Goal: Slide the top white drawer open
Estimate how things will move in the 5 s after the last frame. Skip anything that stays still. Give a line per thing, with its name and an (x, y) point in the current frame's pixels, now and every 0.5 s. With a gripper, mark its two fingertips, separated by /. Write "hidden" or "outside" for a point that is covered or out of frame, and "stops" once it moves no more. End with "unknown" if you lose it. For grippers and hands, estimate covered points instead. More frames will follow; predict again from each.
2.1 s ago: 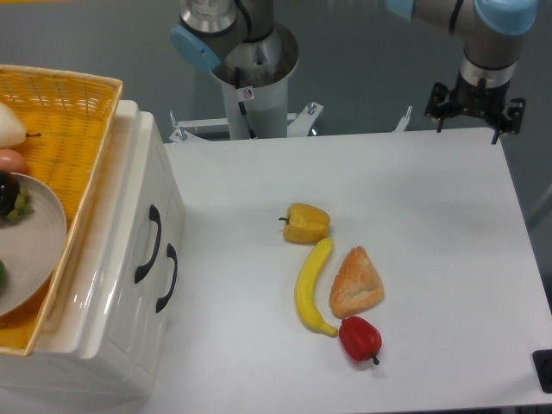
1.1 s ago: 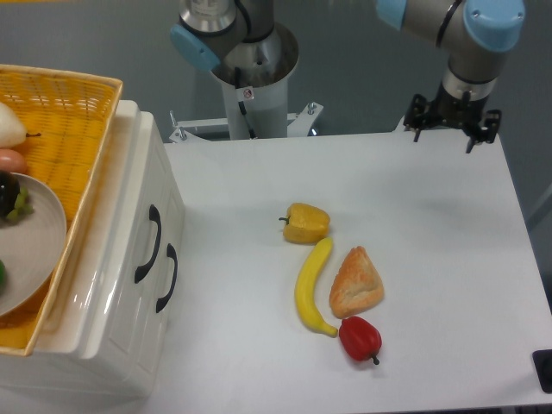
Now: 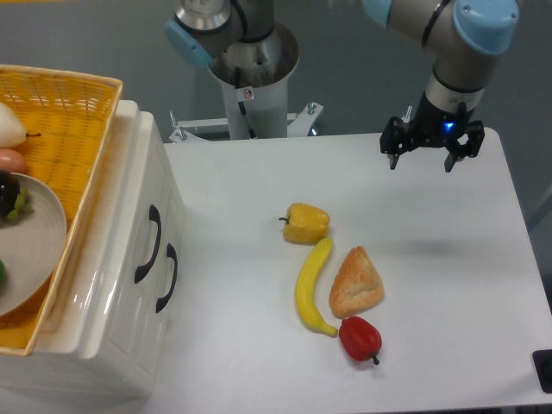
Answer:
gripper: (446, 167)/(394, 165) (420, 183)/(368, 181) (401, 189)/(349, 193) (350, 212)/(298, 221) (296, 224)/(244, 229) (260, 226)/(207, 230) (230, 235)/(177, 237) (222, 234)/(169, 236) (215, 239)/(161, 239) (213, 244)/(158, 239) (215, 246)/(161, 239)

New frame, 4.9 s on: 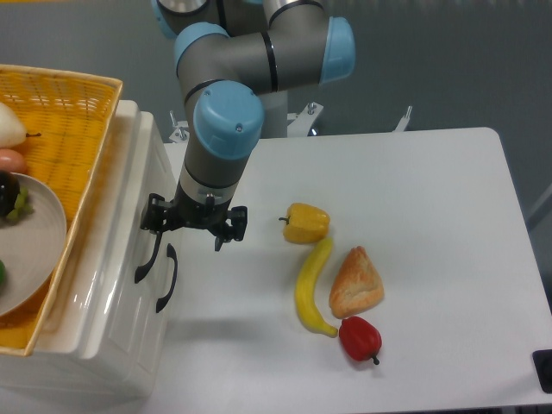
gripper: (215, 245)/(161, 239) (216, 248)/(162, 241) (215, 248)/(161, 241) (210, 250)/(157, 243) stops

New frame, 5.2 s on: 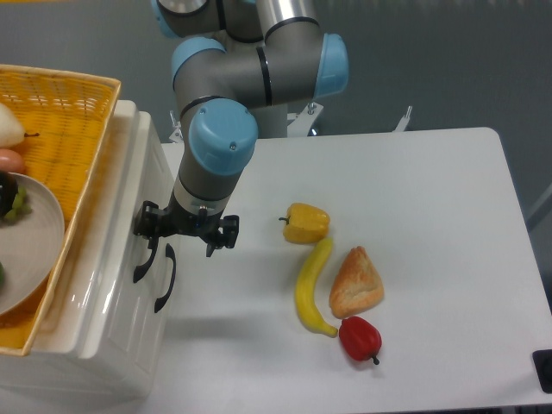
top white drawer: (73, 241) (75, 241) (78, 241) (86, 241) (99, 242) (113, 243) (127, 243) (143, 244) (153, 244) stops
gripper: (207, 251)/(154, 244) (206, 251)/(153, 243) (210, 251)/(157, 244) (215, 250)/(162, 244) (229, 250)/(176, 245) (242, 249)/(189, 246) (254, 248)/(201, 246) (268, 247)/(216, 246) (280, 247)/(227, 246) (293, 247)/(241, 246) (334, 242)/(282, 235)

